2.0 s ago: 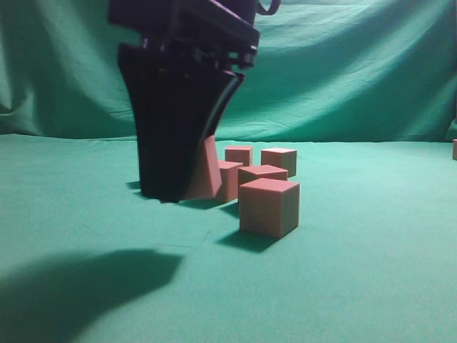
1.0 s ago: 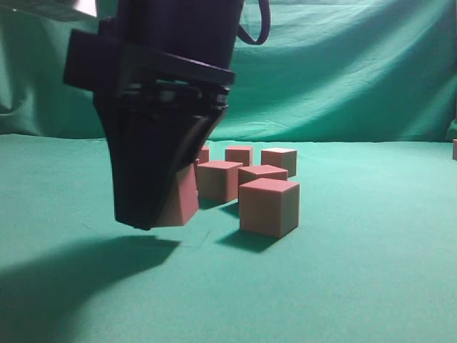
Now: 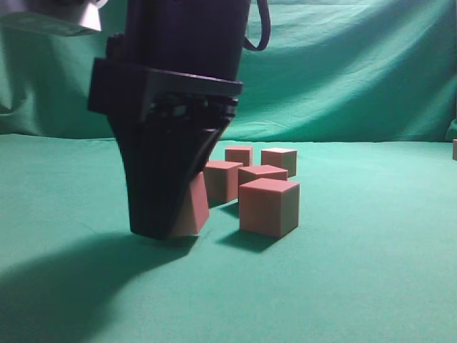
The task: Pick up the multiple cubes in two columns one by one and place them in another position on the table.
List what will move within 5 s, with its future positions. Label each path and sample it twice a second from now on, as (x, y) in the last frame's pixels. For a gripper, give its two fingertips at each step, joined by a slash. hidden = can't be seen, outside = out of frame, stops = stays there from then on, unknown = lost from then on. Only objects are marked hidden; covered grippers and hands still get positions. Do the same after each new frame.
pink cube: (180, 206) (178, 204) (177, 212) stops
pink cube: (456, 149) (456, 149) (456, 149) (456, 149) (456, 149) (456, 149) (456, 149) (456, 149) (456, 149) (456, 142) (450, 100)
black robot gripper: (149, 234)/(184, 216) (148, 234)/(182, 214) (147, 234)/(181, 211) (129, 218)/(176, 185) outside outside outside (442, 124)/(456, 122) (434, 148)/(456, 147) (437, 150)/(456, 149) (437, 106)/(455, 105)

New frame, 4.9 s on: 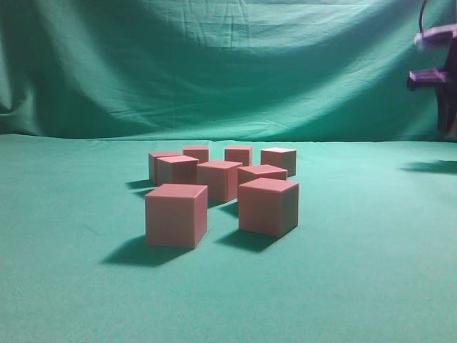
pink cube: (456, 128) (429, 2) hidden hidden (77, 73) (89, 123) (102, 168) (109, 189) (109, 190) (111, 189) (112, 198)
black robot gripper: (444, 134)/(456, 133) (413, 7)/(447, 6) outside outside (39, 96)/(104, 81) (56, 147)/(113, 131) (69, 194)/(125, 174) (77, 213)/(131, 192) (78, 213)/(131, 193) (80, 211)/(133, 192) (81, 220)/(134, 201)

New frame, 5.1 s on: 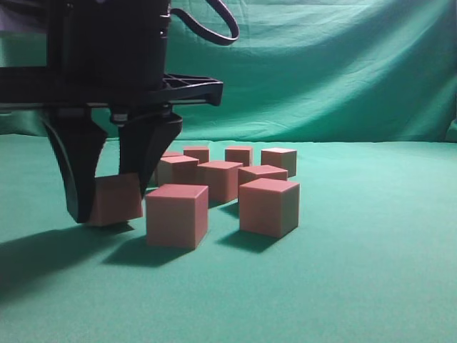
black robot gripper: (81, 222)/(134, 202) (80, 222)/(135, 203) (55, 221)/(148, 193) (33, 161)/(155, 141) outside outside outside outside outside outside outside

